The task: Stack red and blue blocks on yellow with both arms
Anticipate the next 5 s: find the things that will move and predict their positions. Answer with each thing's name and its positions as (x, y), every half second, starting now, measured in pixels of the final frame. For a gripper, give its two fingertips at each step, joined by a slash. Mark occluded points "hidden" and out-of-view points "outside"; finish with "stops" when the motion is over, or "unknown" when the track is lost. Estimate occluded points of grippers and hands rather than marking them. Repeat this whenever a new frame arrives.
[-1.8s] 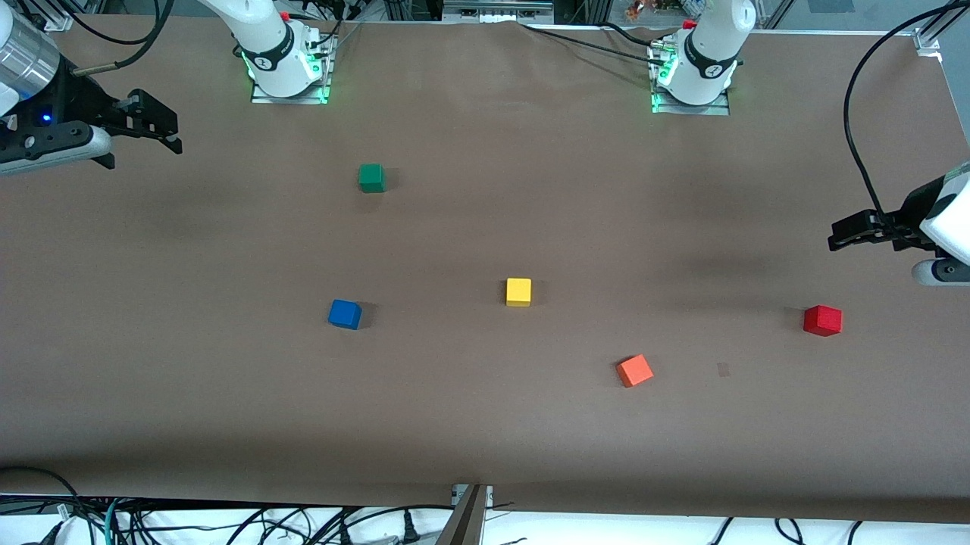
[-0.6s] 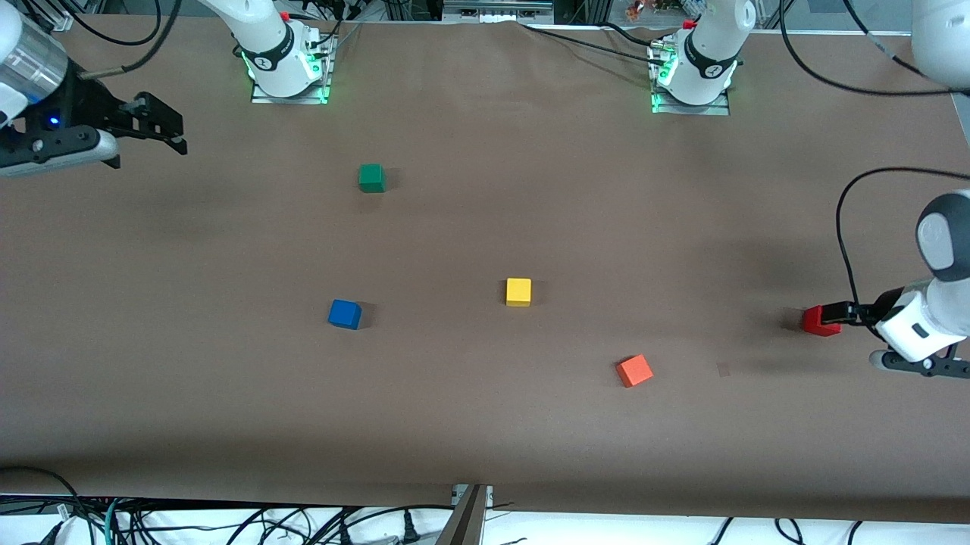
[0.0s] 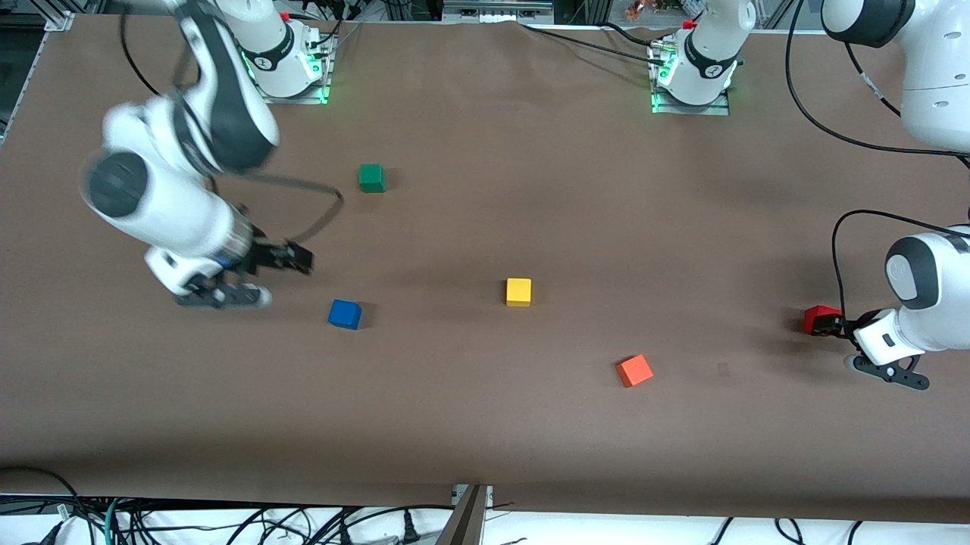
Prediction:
red block: (823, 321) (823, 321) (819, 324) (758, 329) hidden hidden hidden hidden hidden hidden hidden
blue block: (346, 313) (346, 313) (346, 313) (346, 313) (340, 310) (332, 308) (325, 310) (330, 311) (335, 312) (341, 309) (346, 305)
robot's left gripper: (815, 332)/(858, 345) (806, 319)/(845, 333) (812, 314)/(838, 323) (770, 330)/(794, 336) (593, 287)/(619, 290) (513, 259)/(538, 263) (505, 268)/(529, 272) (507, 278)/(531, 281) stops
robot's right gripper: (254, 270)/(303, 270) (303, 308)/(343, 315) (324, 315)/(362, 323) (335, 319)/(357, 323) (326, 311)/(350, 312) (316, 313)/(341, 312) (310, 315)/(335, 314) (310, 317)/(336, 316) (315, 317)/(340, 315) (326, 313)/(352, 312) (331, 308)/(357, 307)

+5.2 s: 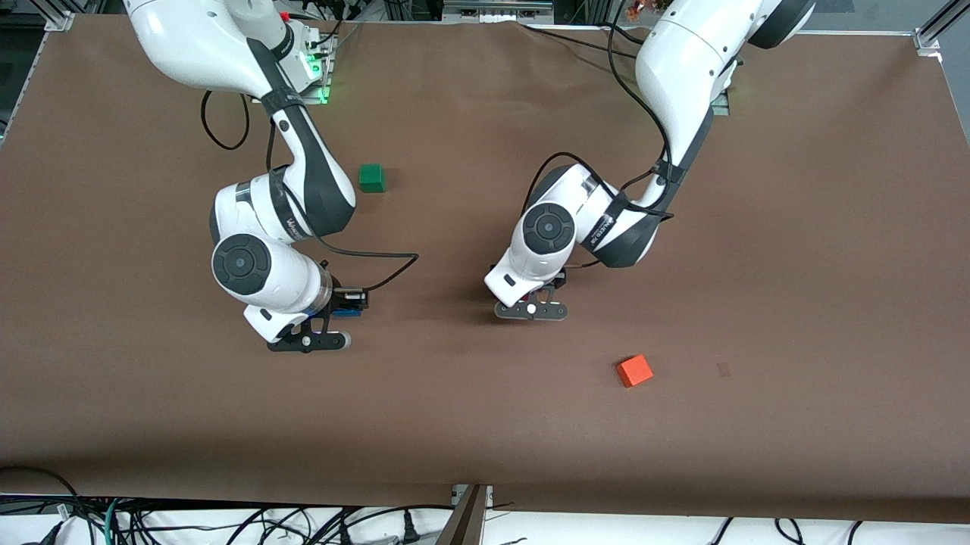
blue block: (349, 303) (406, 276) (464, 250) (498, 248) (519, 261) (523, 267) (523, 272) stops
robot's left gripper: (507, 283)/(536, 285) (530, 313)/(575, 311) (649, 349)/(698, 337) (763, 306)/(822, 303) (814, 241)/(875, 237) (801, 232)/(860, 228) stops
robot's right gripper: (331, 307)/(357, 307) (349, 298)/(375, 299) (440, 251)/(466, 258) (484, 250)/(510, 255) (501, 269)/(526, 272) (502, 281)/(528, 283) (506, 282)/(531, 284) (509, 283)/(534, 285) (503, 281)/(541, 284) (494, 277)/(538, 281) (433, 256)/(485, 258)

